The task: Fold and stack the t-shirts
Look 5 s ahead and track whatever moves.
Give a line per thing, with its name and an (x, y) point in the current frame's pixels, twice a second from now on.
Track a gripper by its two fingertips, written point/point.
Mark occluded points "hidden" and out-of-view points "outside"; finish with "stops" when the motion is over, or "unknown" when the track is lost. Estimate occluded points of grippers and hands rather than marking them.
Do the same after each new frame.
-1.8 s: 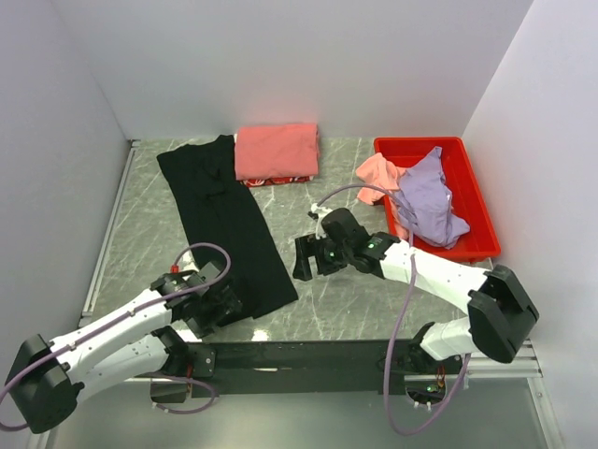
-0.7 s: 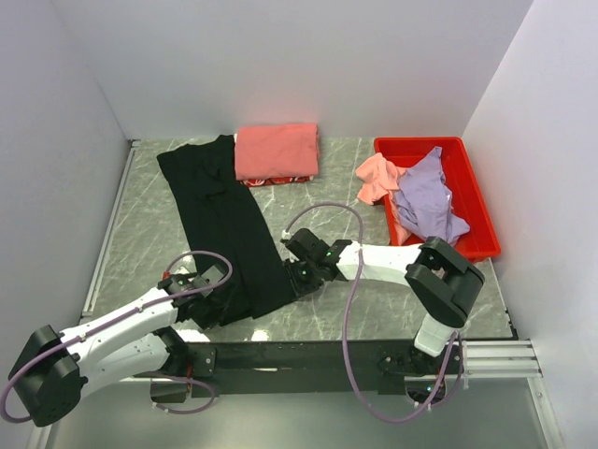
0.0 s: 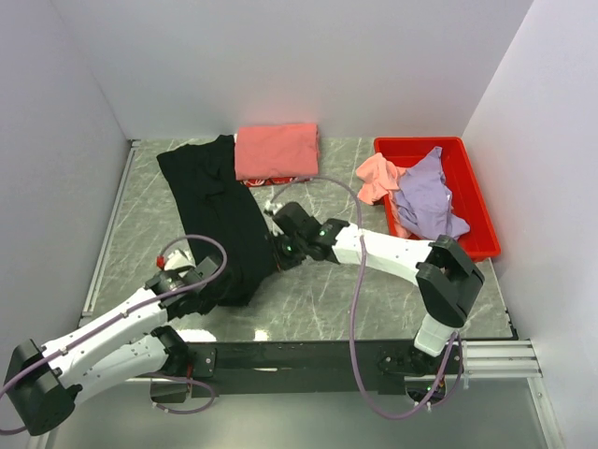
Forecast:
black t-shirt: (221, 220) (216, 204) (215, 200) (214, 197) stops
robot's left gripper: (216, 297)/(217, 296) (203, 248)/(204, 248) (196, 221)/(196, 221) (190, 214)/(191, 213) (183, 215)/(192, 205) (177, 218)/(197, 195) (187, 211)/(208, 191) (186, 194)/(208, 177) (182, 258)/(202, 234) (187, 262)/(199, 249) (193, 257)/(197, 251)
robot's right gripper: (273, 269)/(273, 269) (256, 220)/(256, 220) (243, 194)/(243, 194) (241, 191)/(241, 191) (239, 185)/(242, 184) (236, 193)/(256, 188) (234, 223)/(254, 215) (245, 229)/(266, 221) (257, 225)/(280, 220) (257, 227)/(279, 223) (259, 231)/(270, 230)

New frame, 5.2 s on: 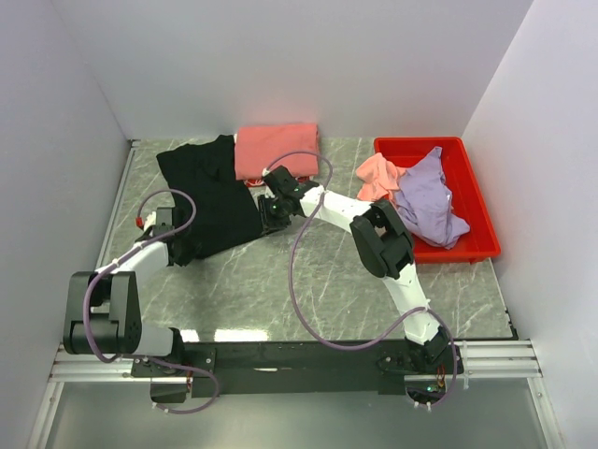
black t-shirt: (210, 197) (213, 209) (222, 225) (234, 244) (236, 247) (236, 247) (236, 245) (234, 238) stops
robot's left gripper: (194, 256)/(197, 252) (195, 265)/(195, 265) (197, 263)/(197, 263) (195, 260)/(195, 260) (191, 254)/(191, 254) (193, 242)/(193, 242) (186, 234)/(186, 234) (185, 222)/(185, 222) (171, 223)/(187, 200) (185, 214)/(202, 190) (200, 244)/(216, 221)
robot's right gripper: (260, 234)/(265, 233) (268, 244)/(268, 244) (281, 243)/(281, 243) (289, 255)/(289, 255) (279, 241)/(279, 241) (276, 222)/(276, 222) (266, 208)/(266, 208) (260, 195)/(260, 195) (250, 184)/(264, 184) (246, 195)/(265, 193) (248, 225)/(267, 222)

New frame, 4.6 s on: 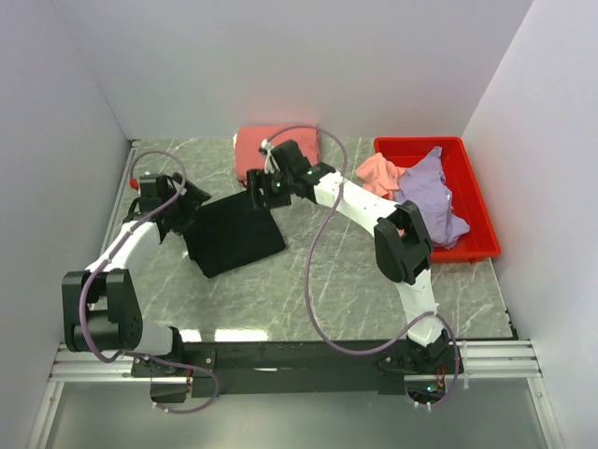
black t-shirt: (234, 235) (234, 235) (234, 235) (234, 235) (238, 228) (244, 219) (252, 206) (264, 165) (270, 152) (273, 147) (276, 144)
robot's left gripper: (192, 219)/(209, 196) (200, 245)/(216, 221) (186, 243)/(204, 219) (186, 251)/(203, 229) (197, 235)/(200, 231) (206, 224)/(206, 224) (217, 201)/(217, 201) (230, 156)/(230, 156) (242, 138)/(242, 138) (244, 137)/(244, 137) (243, 142)/(243, 142)
robot's right gripper: (245, 210)/(264, 207) (247, 232)/(267, 229) (251, 223)/(273, 217) (251, 208)/(271, 202) (256, 219)/(265, 216) (263, 220)/(264, 219) (265, 188)/(266, 188) (285, 149)/(286, 148) (291, 135)/(292, 134) (300, 126)/(301, 126) (299, 130)/(301, 130)

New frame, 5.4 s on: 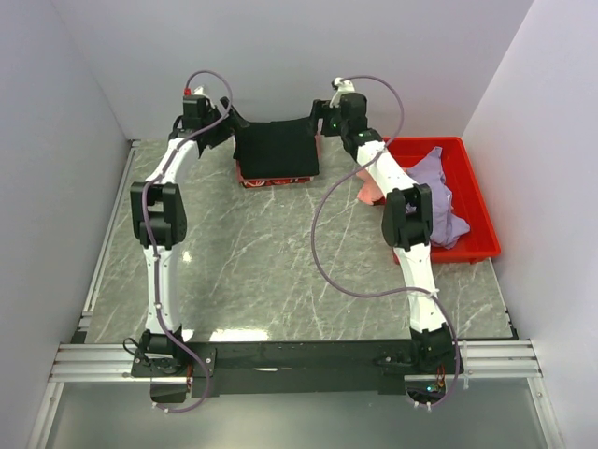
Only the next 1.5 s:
robot's left gripper: (228, 137)/(248, 124) (212, 125)/(236, 111) (215, 196)/(241, 182) (197, 243)/(220, 225)
robot's right gripper: (304, 124)/(324, 122) (319, 108)/(344, 109) (326, 180)/(352, 181) (349, 223)/(375, 226)

